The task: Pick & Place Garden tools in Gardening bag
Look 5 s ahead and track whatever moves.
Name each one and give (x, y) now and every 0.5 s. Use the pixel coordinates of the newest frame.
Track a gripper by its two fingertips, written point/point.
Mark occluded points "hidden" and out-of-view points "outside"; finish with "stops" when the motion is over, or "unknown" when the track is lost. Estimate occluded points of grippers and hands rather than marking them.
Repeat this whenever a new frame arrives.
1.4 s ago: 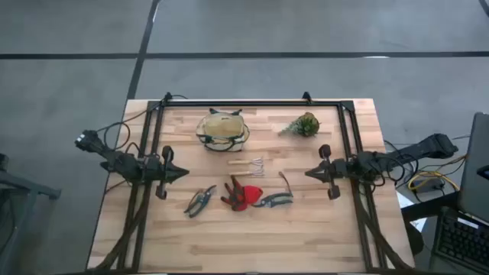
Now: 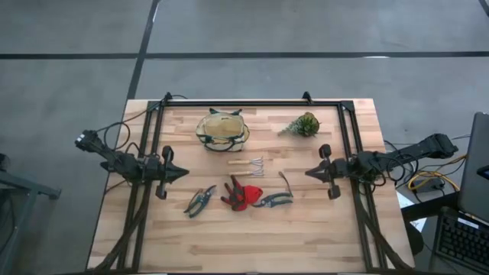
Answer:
robot's right gripper: (305, 174)/(305, 173) (306, 167)/(306, 167) (294, 175)/(294, 175) (264, 192)/(263, 189) (250, 201)/(248, 188) (250, 205)/(248, 188) (250, 205)/(248, 190) (246, 205)/(244, 190) (243, 204)/(241, 191) (243, 202)/(242, 193) (240, 201)/(239, 192)

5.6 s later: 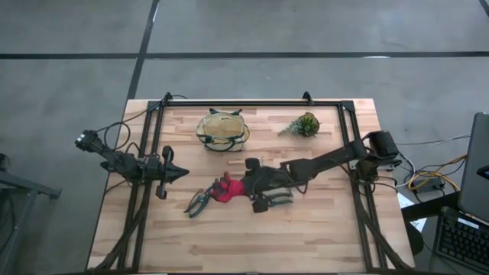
red and black gardening glove: (228, 189) (225, 178) (221, 166) (219, 150) (219, 134) (222, 118) (223, 116) (222, 119) stops
robot's right gripper: (238, 193)/(237, 184) (236, 183)/(235, 174) (231, 172)/(230, 164) (229, 155)/(229, 147) (230, 140)/(231, 133) (230, 126)/(232, 119) (229, 122)/(231, 115) (229, 126)/(231, 119) (230, 129)/(232, 122) stops

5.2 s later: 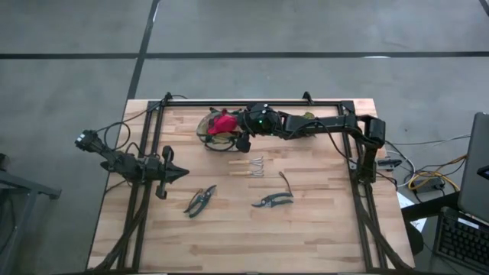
robot's right gripper: (229, 131)/(232, 120) (228, 132)/(232, 119) (227, 130)/(231, 117) (225, 126)/(229, 113) (225, 125)/(229, 112) (225, 128)/(231, 111) (238, 128)/(242, 119) (240, 124)/(241, 123) (237, 127)/(237, 127) (238, 130)/(238, 130) (233, 126)/(233, 126)

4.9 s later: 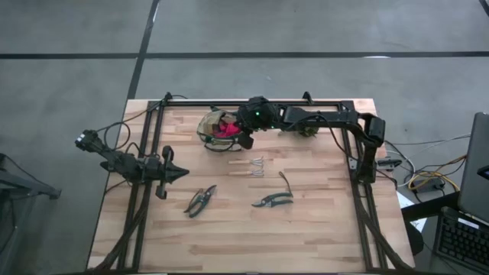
wooden-handled mini rake: (247, 173) (247, 173) (247, 173) (247, 173) (247, 174) (246, 175) (248, 177) (249, 178) (252, 181) (253, 182) (254, 174)
robot's right gripper: (233, 125)/(233, 125) (237, 145)/(237, 145) (244, 170)/(244, 170) (258, 174)/(259, 167) (263, 176)/(267, 169) (262, 178)/(266, 171) (261, 176)/(265, 170) (261, 174)/(262, 172) (262, 172)/(262, 171) (262, 166)/(262, 166) (260, 161)/(260, 161)

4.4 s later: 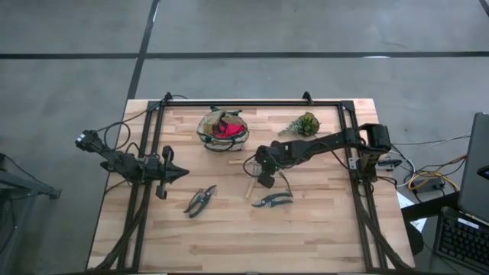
wooden-handled mini rake: (253, 183) (253, 175) (254, 167) (254, 159) (254, 146) (255, 134) (254, 125) (251, 123) (249, 124) (248, 125) (244, 135)
robot's right gripper: (262, 167)/(262, 167) (259, 162)/(259, 162) (257, 160)/(257, 160) (257, 151)/(257, 151) (261, 134)/(261, 134) (263, 121)/(263, 121) (263, 112)/(263, 112) (260, 112)/(260, 112) (257, 113)/(257, 113) (256, 114)/(256, 114) (253, 124)/(253, 124)

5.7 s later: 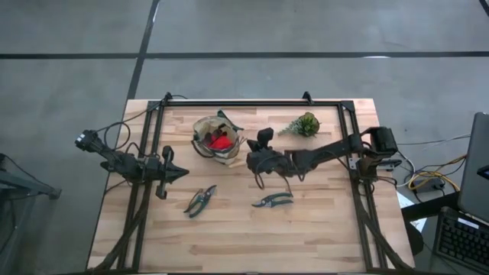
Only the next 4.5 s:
red and black gardening glove: (219, 141) (217, 143) (217, 144) (217, 144) (217, 144) (217, 144) (221, 142) (227, 138) (233, 132) (235, 128)
tan and green gardening bag: (216, 138) (215, 141) (216, 142) (216, 142) (216, 142) (216, 142) (218, 142) (223, 140) (232, 134) (234, 130)
wooden-handled mini rake: (236, 149) (234, 152) (233, 156) (232, 160) hidden hidden hidden hidden hidden hidden
robot's right gripper: (248, 141)/(248, 141) (243, 145)/(243, 145) (239, 155)/(239, 150) (226, 165)/(227, 156) (221, 158)/(222, 150) (220, 158)/(220, 151) (230, 155)/(230, 155) (241, 143)/(241, 143) (250, 134)/(250, 133) (253, 130)/(251, 128)

